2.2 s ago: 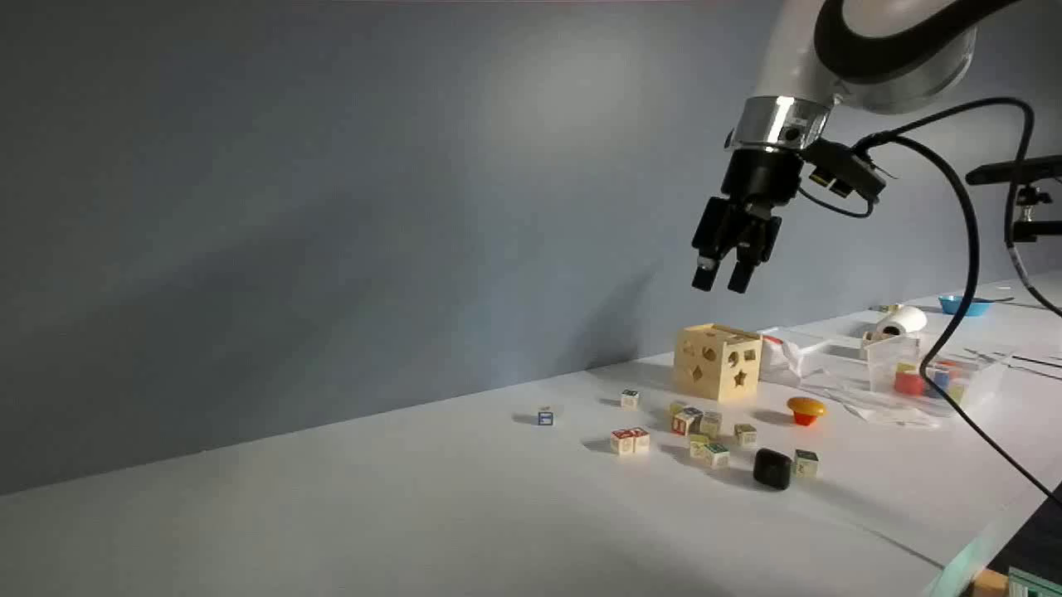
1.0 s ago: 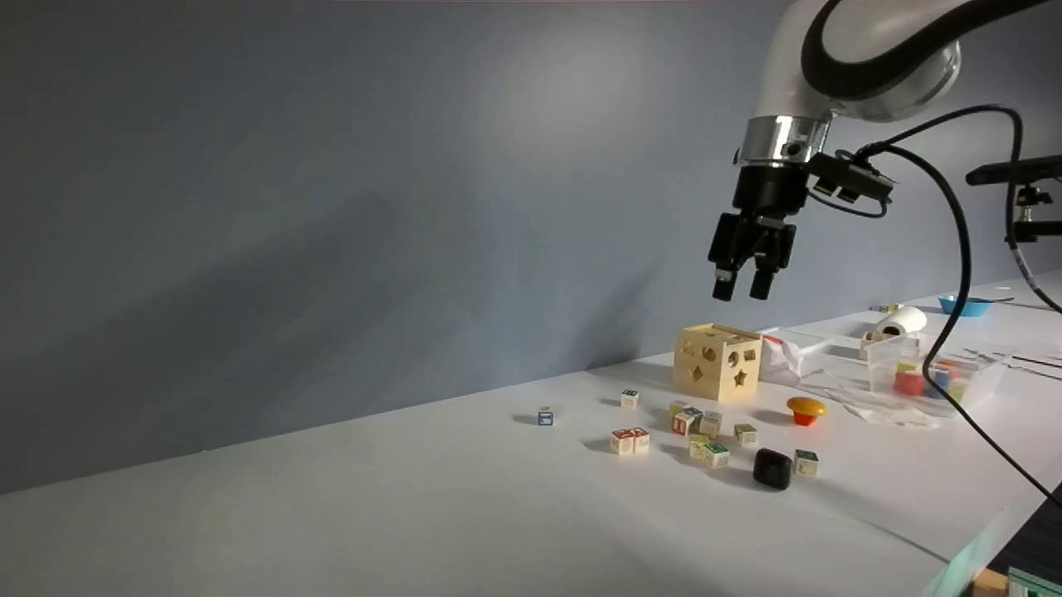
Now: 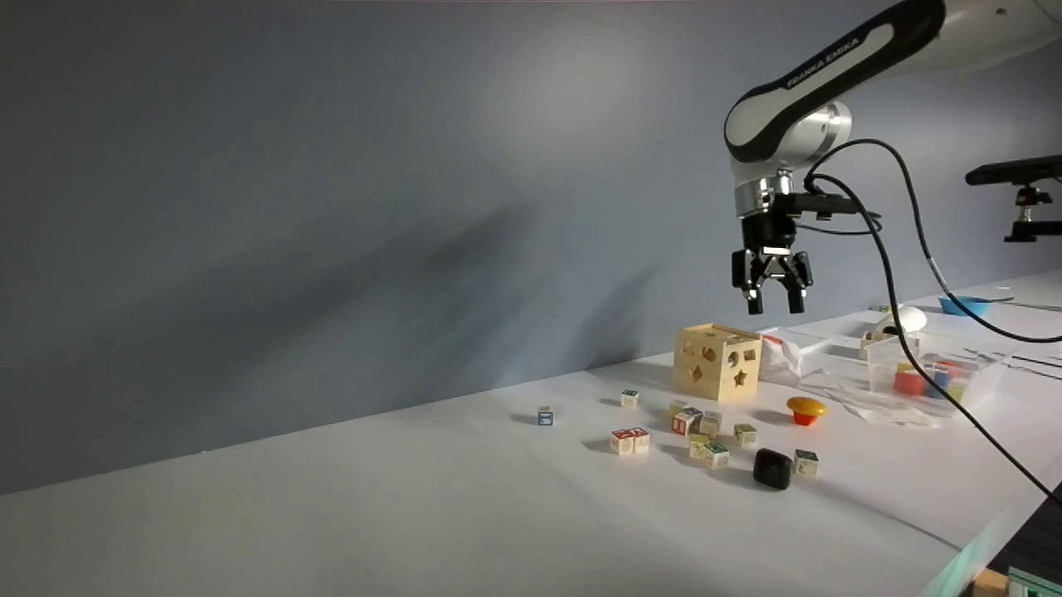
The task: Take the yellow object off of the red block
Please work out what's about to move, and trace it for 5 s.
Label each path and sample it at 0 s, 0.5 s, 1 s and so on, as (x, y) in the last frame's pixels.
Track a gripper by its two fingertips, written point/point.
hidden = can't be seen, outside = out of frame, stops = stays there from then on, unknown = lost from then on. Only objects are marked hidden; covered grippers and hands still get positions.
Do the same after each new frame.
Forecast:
yellow oval object: (806, 406) (806, 406) (806, 406) (806, 406) (806, 406) (806, 406) (806, 406) (808, 406) (808, 406) (807, 388) (806, 367)
gripper: (798, 313)/(760, 315) (824, 336)/(784, 332) (828, 357)/(785, 354) (835, 374)/(790, 374) (833, 374)/(788, 376) (846, 386)/(800, 387) (850, 398)/(802, 397) (846, 405)/(799, 405) (836, 410)/(789, 407) (829, 405)/(790, 403) (824, 367)/(786, 366)

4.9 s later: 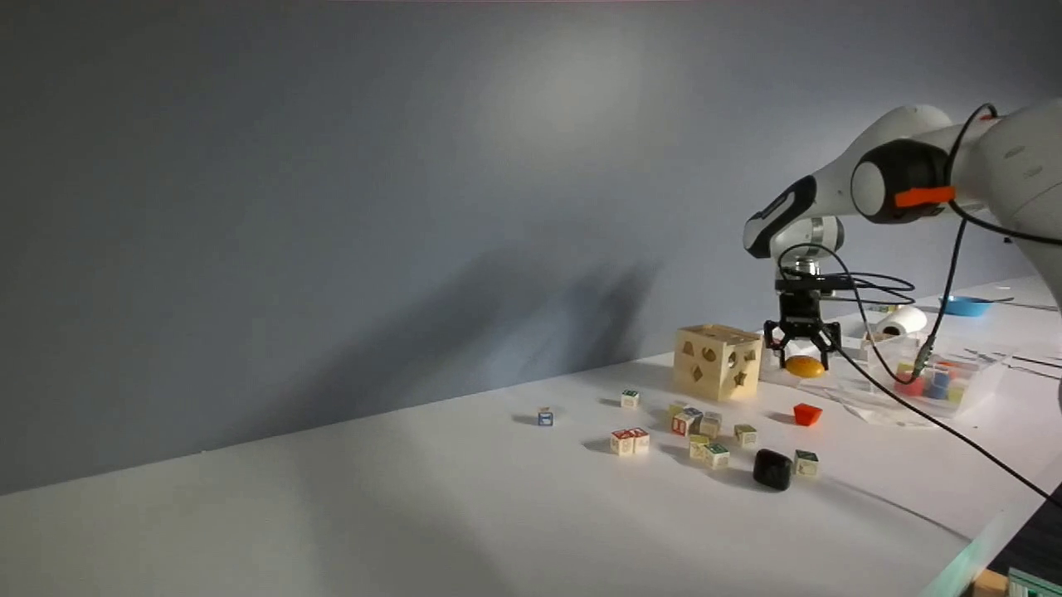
yellow oval object: (805, 366) (813, 370) (821, 373) (843, 373) (850, 375) (844, 376) (833, 382) (825, 389) (822, 396) (818, 396) (810, 395)
gripper: (826, 371)/(788, 370) (803, 358)/(766, 356) (819, 371)/(782, 369) (867, 372)/(828, 369) (869, 373)/(830, 370) (864, 374)/(826, 371) (849, 379)/(813, 375) (841, 386)/(807, 380) (838, 394)/(804, 386) (832, 394)/(798, 385) (818, 393)/(784, 384)

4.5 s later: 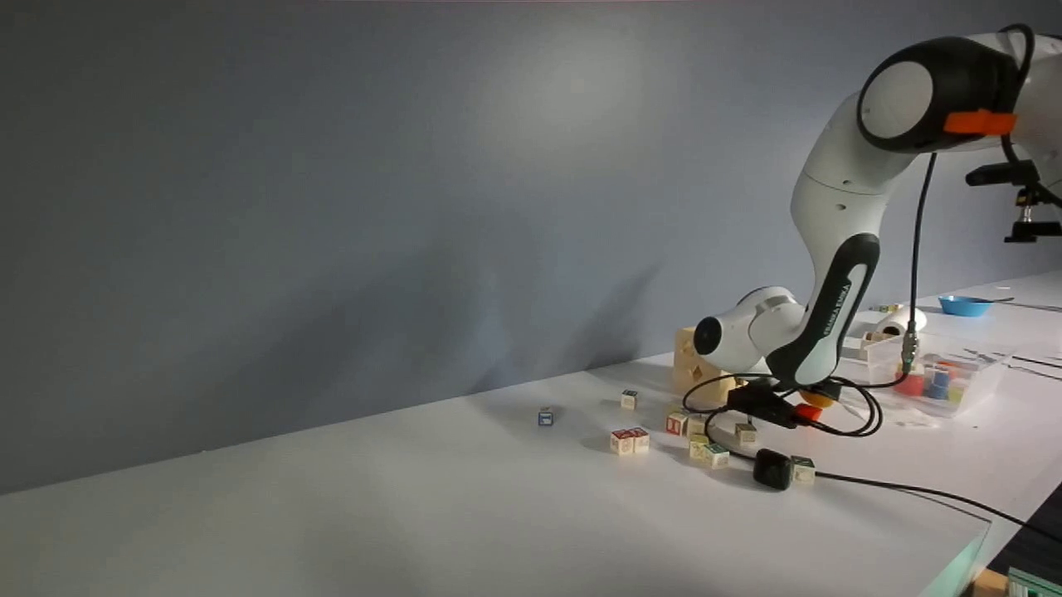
yellow oval object: (818, 396) (811, 395) (803, 393) (796, 391) (792, 393) (788, 394) (784, 395) (776, 399) (769, 404) stops
green alphabet block: (801, 471) (801, 472) (800, 473) (800, 474) (800, 474) (800, 474) (800, 475) (802, 477) (804, 479) (812, 486) (821, 494)
pale alphabet block: (697, 425) (692, 425) (687, 425) (682, 425) (681, 425) (681, 425) (680, 425) stops
gripper: (833, 394)/(799, 386) (819, 393)/(785, 384) (813, 391)/(779, 383) (807, 388)/(773, 379) (798, 386)/(765, 375) (803, 392)/(770, 381) (796, 393)/(762, 383) (791, 396)/(757, 387) (783, 398)/(742, 387) (784, 380)/(741, 369) (826, 401)/(774, 395)

